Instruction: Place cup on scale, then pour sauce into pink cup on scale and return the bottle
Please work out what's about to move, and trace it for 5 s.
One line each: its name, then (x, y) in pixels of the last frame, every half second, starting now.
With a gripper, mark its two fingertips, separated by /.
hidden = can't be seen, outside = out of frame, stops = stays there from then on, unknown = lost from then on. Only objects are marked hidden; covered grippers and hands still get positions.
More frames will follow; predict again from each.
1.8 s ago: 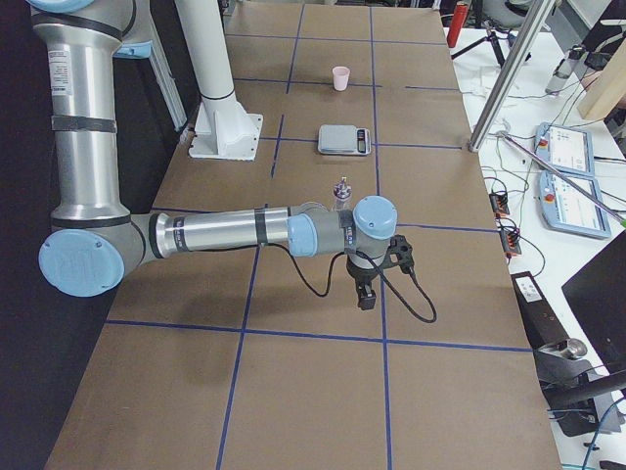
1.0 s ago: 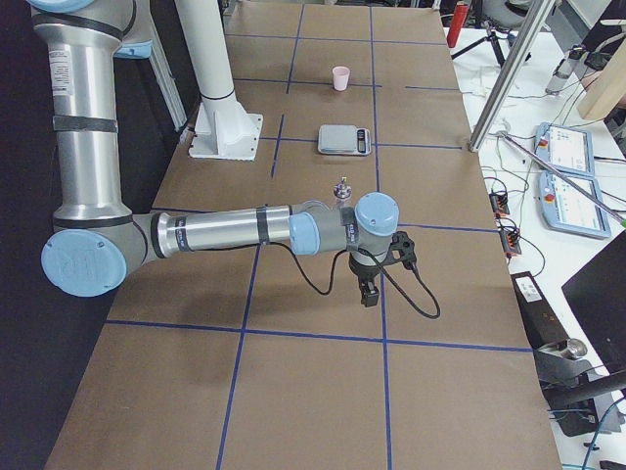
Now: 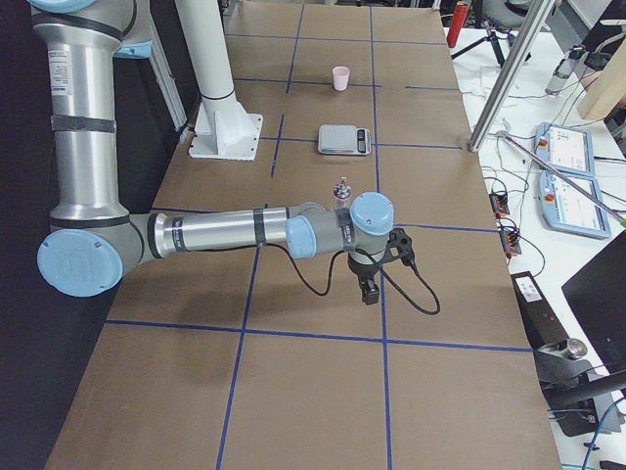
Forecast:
pink cup: (340, 78) (340, 78) (340, 78) (340, 78) (340, 78) (340, 78) (341, 78) (346, 79) (352, 82) (343, 106) (343, 116)
robot's left gripper: outside/(360, 3) (364, 26)/(359, 32) (357, 48)/(355, 56) (349, 58)/(347, 66) (345, 64)/(342, 71) (344, 68)/(341, 73) (342, 71)/(342, 72) (348, 68)/(348, 68) (353, 74)/(353, 74) (343, 99)/(343, 99) (344, 112)/(344, 112)
robot's right gripper: (355, 269)/(366, 299) (355, 266)/(366, 296) (355, 265)/(366, 294) (354, 264)/(366, 293) (354, 264)/(366, 293) (354, 264)/(366, 293) (354, 263)/(366, 292) (355, 261)/(367, 290) (357, 256)/(370, 284) stops

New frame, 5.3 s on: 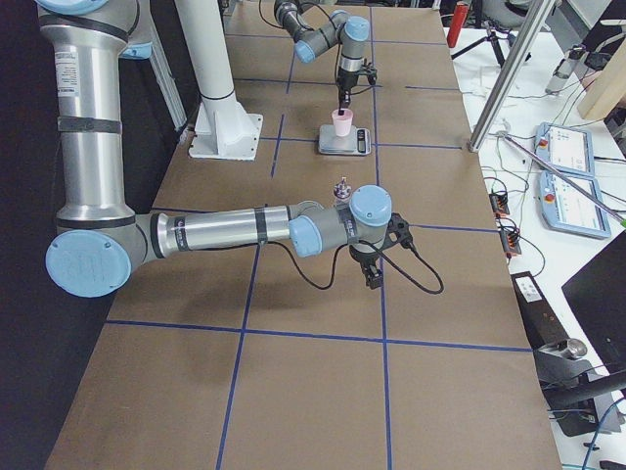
robot's left gripper: (342, 114)/(343, 115) (343, 115)/(343, 116) (344, 117)/(344, 117) (344, 117)/(345, 119) (337, 92)/(338, 99) (338, 73)/(339, 81) (347, 67)/(349, 75) (356, 57)/(357, 65) (359, 54)/(359, 63) stops
robot's right gripper: (355, 254)/(369, 282) (355, 252)/(369, 280) (354, 252)/(369, 280) (355, 251)/(369, 279) (353, 237)/(364, 266) (336, 210)/(344, 237) (316, 202)/(323, 226) (317, 196)/(320, 218) (327, 197)/(329, 218) (331, 198)/(332, 218) (334, 196)/(335, 215)

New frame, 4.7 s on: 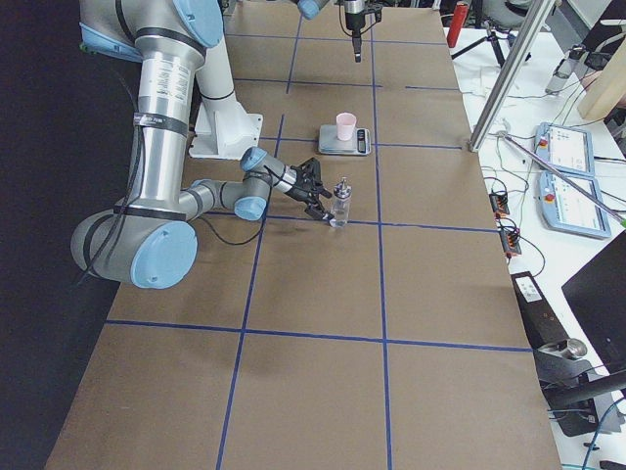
clear glass sauce bottle with metal spout: (340, 205) (340, 205) (340, 205) (340, 205) (341, 204) (341, 204) (341, 200) (341, 186) (343, 170) (346, 153) (348, 137)
robot's right gripper: (332, 198)/(333, 217) (335, 195)/(336, 214) (337, 197)/(338, 215) (340, 199)/(340, 218) (344, 198)/(344, 217) (346, 202)/(345, 221) (348, 204)/(348, 218) (349, 186)/(350, 199) (348, 175)/(349, 187) (353, 150)/(355, 158) (353, 145)/(357, 151)

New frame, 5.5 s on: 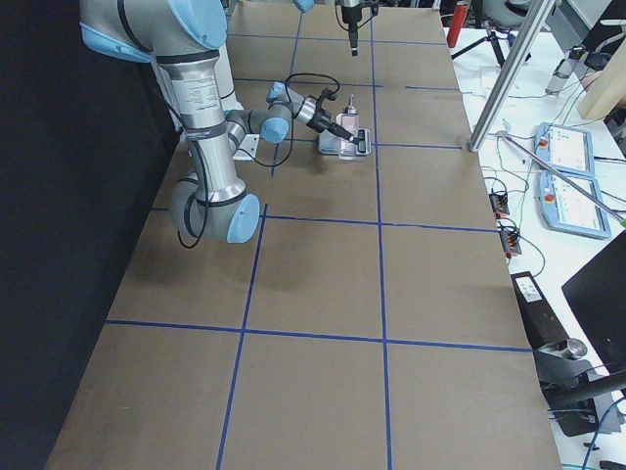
clear glass sauce bottle with metal spout: (349, 131) (352, 133) (354, 134) (356, 136) (358, 138) (359, 135) (361, 133) stops
robot's right gripper: (355, 139)/(360, 138) (358, 139)/(364, 133) (360, 144)/(366, 136) (362, 147)/(368, 136) (364, 147)/(370, 133) (365, 144)/(372, 129) (366, 143)/(373, 127) (367, 142)/(373, 125) stops

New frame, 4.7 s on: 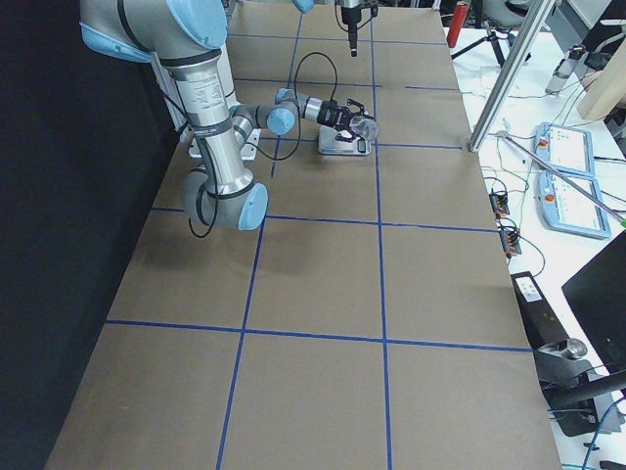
clear glass sauce bottle with metal spout: (363, 126) (361, 130) (358, 133) (356, 137) (353, 144) (349, 161) (346, 179) (343, 195) (341, 199) (338, 203) (338, 204)
robot's right gripper: (368, 138)/(374, 121) (369, 139)/(374, 122) (366, 144)/(372, 130) (363, 147)/(368, 137) (359, 153)/(362, 153) (357, 167)/(357, 176) (355, 186)/(352, 200) (353, 195)/(350, 209) (350, 200)/(347, 213) (348, 204)/(345, 217) (347, 205)/(344, 219)

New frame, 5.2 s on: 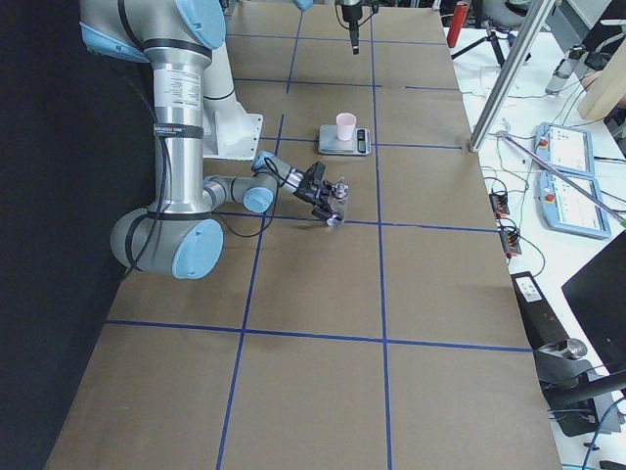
robot's left gripper: (357, 43)/(358, 54) (357, 43)/(357, 53) (357, 43)/(358, 53) (356, 42)/(357, 53) (356, 43)/(356, 54) (358, 43)/(357, 54) (362, 40)/(360, 52) (371, 24)/(366, 35) (374, 9)/(368, 16) outside outside
robot's right gripper: (346, 205)/(343, 219) (345, 199)/(340, 218) (340, 196)/(335, 215) (326, 198)/(322, 217) (313, 208)/(310, 227) (308, 220)/(306, 238) (313, 229)/(313, 247) (324, 240)/(328, 260) (343, 257)/(348, 284) (345, 262)/(347, 293) (348, 269)/(356, 299)

